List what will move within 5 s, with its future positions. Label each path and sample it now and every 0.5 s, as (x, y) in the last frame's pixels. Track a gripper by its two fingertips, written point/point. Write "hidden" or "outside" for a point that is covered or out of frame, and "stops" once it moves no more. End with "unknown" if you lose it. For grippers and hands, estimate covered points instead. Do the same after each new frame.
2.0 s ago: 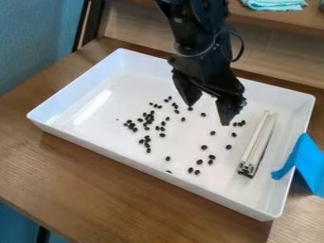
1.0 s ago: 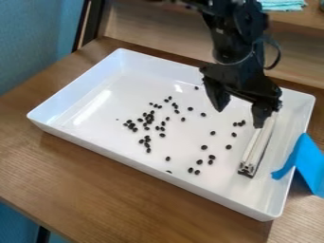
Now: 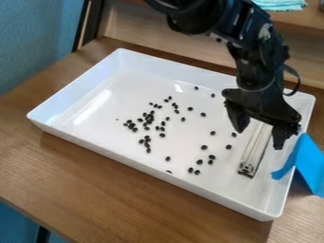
aluminum extrusion bar: (258, 144) (258, 144) (261, 144) (238, 138) (204, 128) (171, 120) (137, 108) (105, 97) (95, 85) (121, 67) (201, 64)
black beans: (170, 127) (170, 127) (170, 127) (169, 127) (164, 125) (156, 122) (137, 114) (114, 106) (107, 107) (113, 114) (116, 116)
black robot gripper: (240, 132)/(278, 149) (245, 140)/(282, 158) (252, 148)/(270, 157) (227, 142)/(243, 151) (189, 131)/(205, 139) (159, 119)/(172, 127) (124, 106)/(136, 114) (91, 95)/(103, 102) (79, 84)/(92, 90) (106, 67)/(118, 74) (186, 64)/(198, 74)

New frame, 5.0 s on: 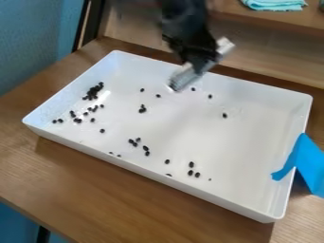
aluminum extrusion bar: (201, 64) (233, 96) (226, 108) (218, 119) (202, 115) (173, 105) (157, 99) (138, 95) (116, 92) (101, 88) (104, 69)
black beans: (116, 116) (116, 116) (116, 116) (116, 116) (116, 116) (116, 116) (115, 114) (113, 113) (110, 112) (107, 112) (105, 112)
black robot gripper: (186, 64)/(198, 74) (217, 96)/(232, 105) (212, 108)/(226, 116) (206, 120)/(220, 128) (189, 116)/(204, 123) (162, 105)/(175, 112) (145, 98)/(158, 106) (126, 94)/(138, 101) (103, 91)/(115, 98) (88, 87)/(100, 93) (90, 69)/(102, 76)

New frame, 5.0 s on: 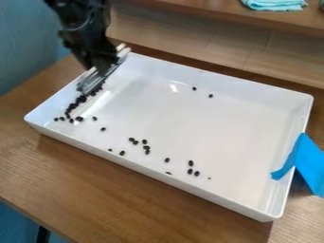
aluminum extrusion bar: (104, 69) (148, 65) (188, 77) (194, 87) (199, 97) (198, 104) (170, 99) (143, 94) (115, 90) (107, 84) (129, 91)
black robot gripper: (90, 69)/(102, 76) (134, 66)/(147, 73) (176, 77)/(189, 84) (181, 86)/(195, 94) (187, 96)/(201, 104) (186, 103)/(200, 111) (159, 99)/(172, 106) (131, 95)/(145, 100) (104, 90)/(117, 95) (95, 84)/(110, 89) (116, 90)/(132, 96)

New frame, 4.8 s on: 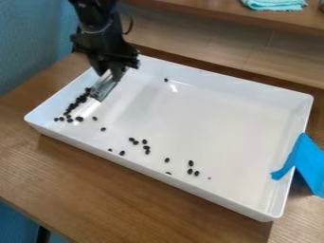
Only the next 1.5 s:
aluminum extrusion bar: (113, 77) (153, 108) (190, 124) (227, 140)
black robot gripper: (101, 76)/(116, 81) (139, 108)/(155, 115) (177, 125)/(196, 129) (215, 142)/(238, 144)

